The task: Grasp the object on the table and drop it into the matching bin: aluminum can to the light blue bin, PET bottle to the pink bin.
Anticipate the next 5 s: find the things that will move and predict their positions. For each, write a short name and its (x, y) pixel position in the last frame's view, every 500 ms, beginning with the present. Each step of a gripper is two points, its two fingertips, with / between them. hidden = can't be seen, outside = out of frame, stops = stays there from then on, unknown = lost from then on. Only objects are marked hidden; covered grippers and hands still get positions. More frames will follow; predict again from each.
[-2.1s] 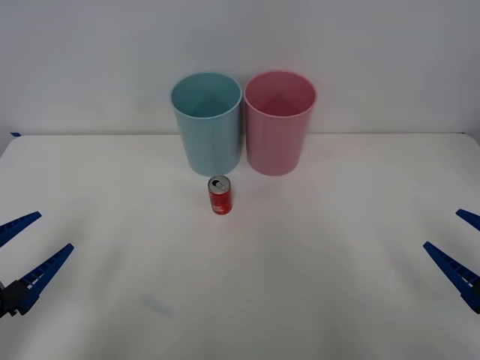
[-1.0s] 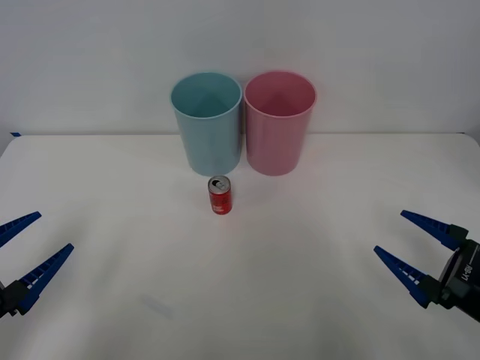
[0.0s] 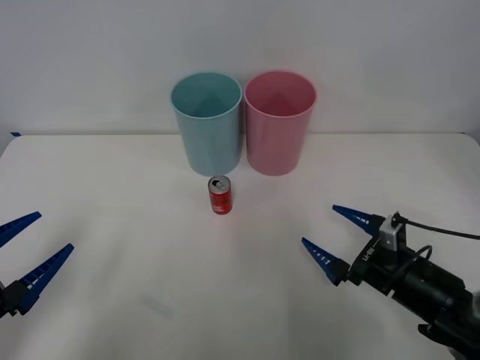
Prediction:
red soda can: (220, 195) (220, 195) (220, 195) (220, 195) (220, 195) (220, 195) (220, 195) (220, 196) (221, 196) (229, 197) (242, 192)
robot's right gripper: (306, 240)/(334, 211) (279, 227)/(307, 201) (254, 213)/(282, 189) (229, 210)/(258, 187) (207, 206)/(238, 183) (197, 203)/(230, 181) (205, 197)/(224, 185) (214, 191)/(216, 189) (214, 189)/(217, 187) (222, 192)/(225, 190) (238, 187)/(241, 186)

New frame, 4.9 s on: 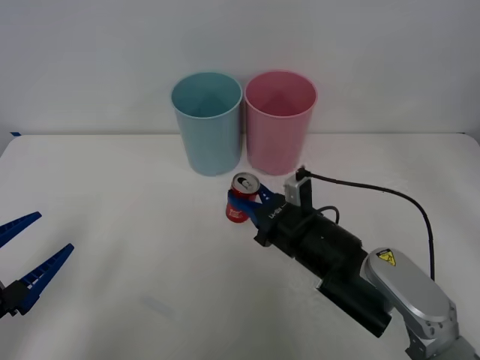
red soda can: (241, 197) (247, 160) (253, 123) (236, 86) (219, 53) (209, 48) (205, 49) hidden hidden hidden hidden
robot's right gripper: (236, 189)/(239, 187) (250, 164)/(253, 163) (248, 110)/(251, 109) (230, 64)/(233, 63) (213, 41)/(216, 40) (201, 37)/(204, 36) (192, 40)/(211, 36) (180, 43)/(221, 33) (186, 44)/(226, 32) (207, 75)/(246, 54) (257, 139)/(291, 104)

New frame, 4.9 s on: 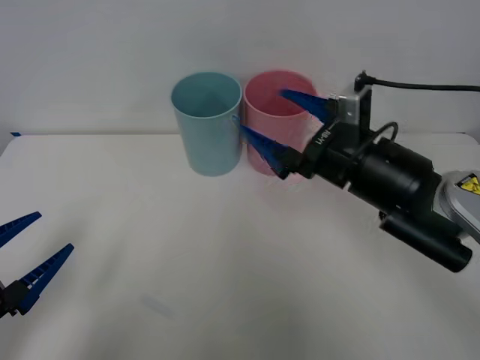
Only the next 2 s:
robot's right gripper: (248, 130)/(284, 98) (321, 200)/(346, 152) (378, 251)/(404, 201) (420, 268)/(452, 223) (424, 274)/(460, 228)

